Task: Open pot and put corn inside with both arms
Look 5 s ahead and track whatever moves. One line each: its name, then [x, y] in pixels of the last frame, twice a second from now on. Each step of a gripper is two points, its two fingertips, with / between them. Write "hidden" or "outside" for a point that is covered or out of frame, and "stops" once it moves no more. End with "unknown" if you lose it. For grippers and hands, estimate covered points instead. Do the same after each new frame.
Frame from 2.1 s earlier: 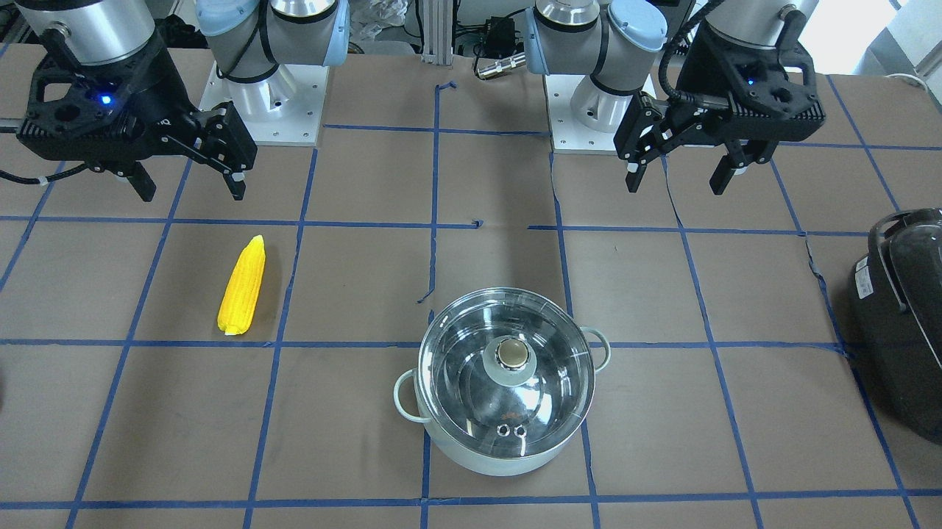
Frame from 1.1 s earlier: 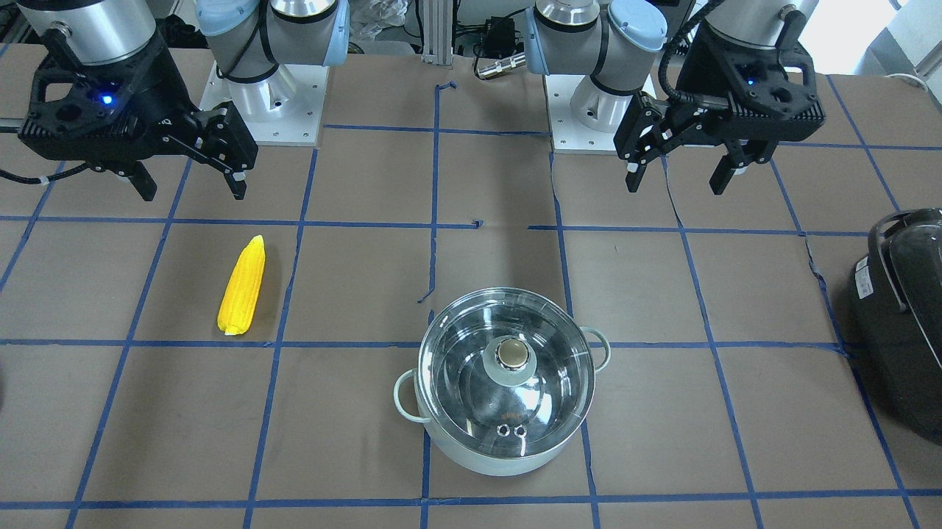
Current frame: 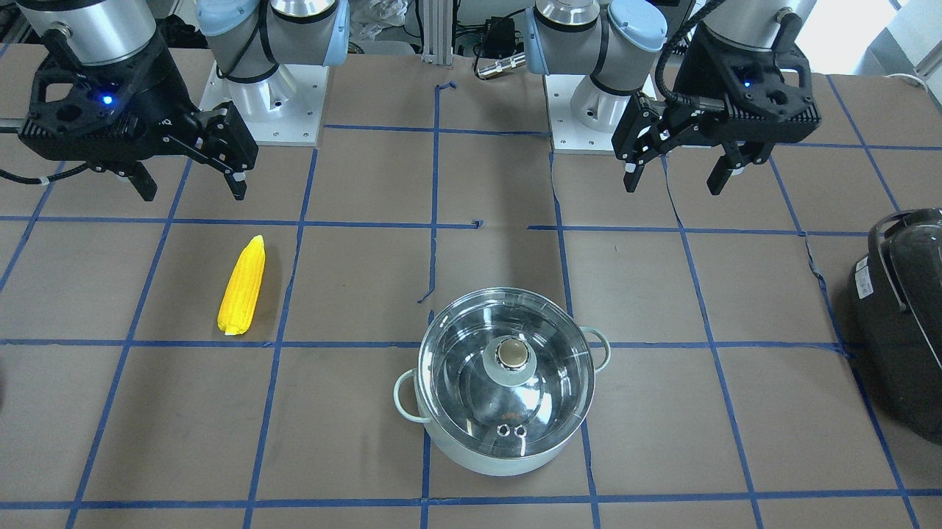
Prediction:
glass pot lid: [508, 367] [508, 367] [508, 367] [508, 367] [508, 367] [508, 367] [508, 367] [508, 367] [517, 371] [530, 375] [590, 371]
robot's left gripper: [708, 189]/[631, 187] [712, 188]/[635, 187] [673, 235]/[594, 231] [604, 313]/[527, 302] [552, 340]/[478, 333] [535, 356]/[465, 352] [545, 356]/[477, 359] [542, 356]/[480, 360] [530, 359]/[490, 362] [539, 361]/[503, 364] [622, 352]/[585, 358]

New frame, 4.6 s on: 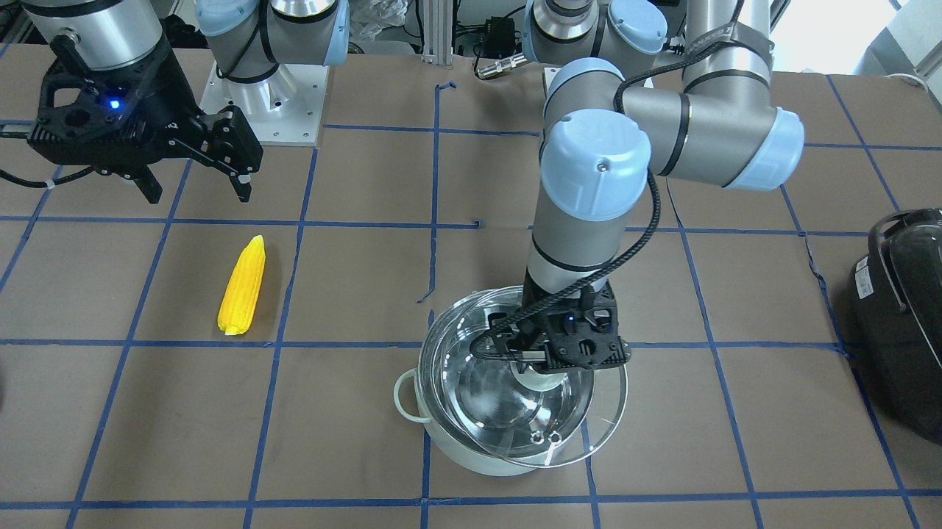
glass pot lid: [533, 376] [606, 369] [679, 363] [736, 359] [728, 367] [726, 365] stops
robot's left gripper: [553, 361]/[516, 365] [648, 349]/[611, 356] [748, 344]/[715, 349] [763, 358]/[734, 360] [752, 362]/[724, 363] [748, 357]/[721, 358] [746, 355]/[719, 357] [759, 351]/[718, 354] [751, 325]/[693, 330] [730, 231]/[661, 236] [696, 174]/[619, 175]

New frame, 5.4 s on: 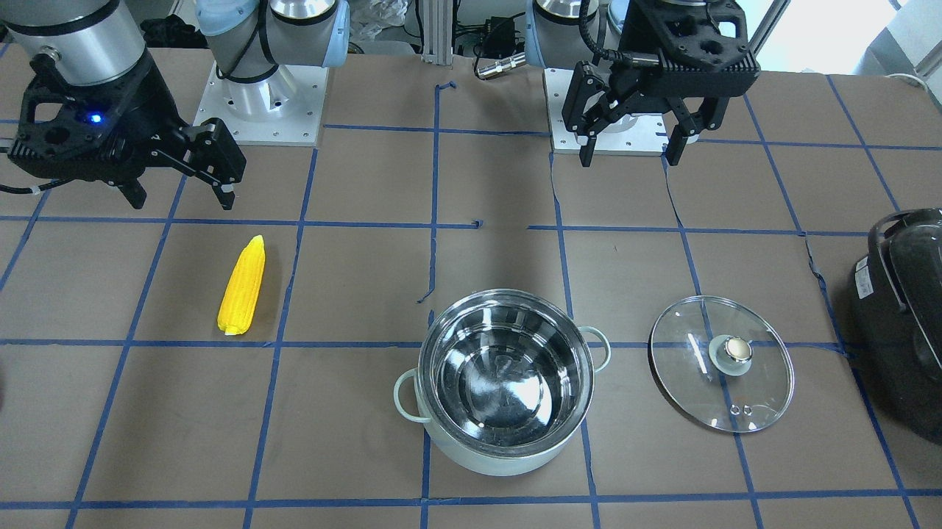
yellow corn cob: [243, 287] [243, 287] [243, 287] [243, 287] [243, 287] [239, 300] [234, 317] [269, 336] [383, 359] [427, 367] [470, 376]
robot's right gripper: [230, 204]/[149, 203] [213, 232]/[137, 229] [226, 265]/[166, 261] [263, 293]/[211, 289] [268, 298]/[226, 294] [255, 302]/[231, 300] [243, 327]/[216, 326] [310, 364]/[282, 366] [455, 353]/[430, 356] [517, 356]/[493, 361] [521, 361]/[498, 366]

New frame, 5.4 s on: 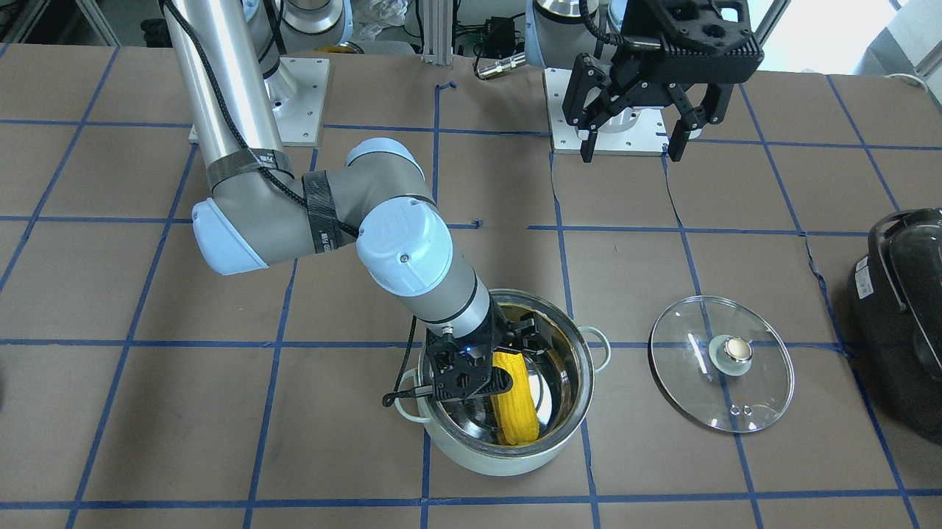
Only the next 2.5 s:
robot's right gripper: [535, 355]/[481, 365] [492, 340]/[427, 347] [357, 306]/[282, 303] [241, 229]/[157, 218] [226, 219]/[140, 207] [227, 218]/[142, 207]

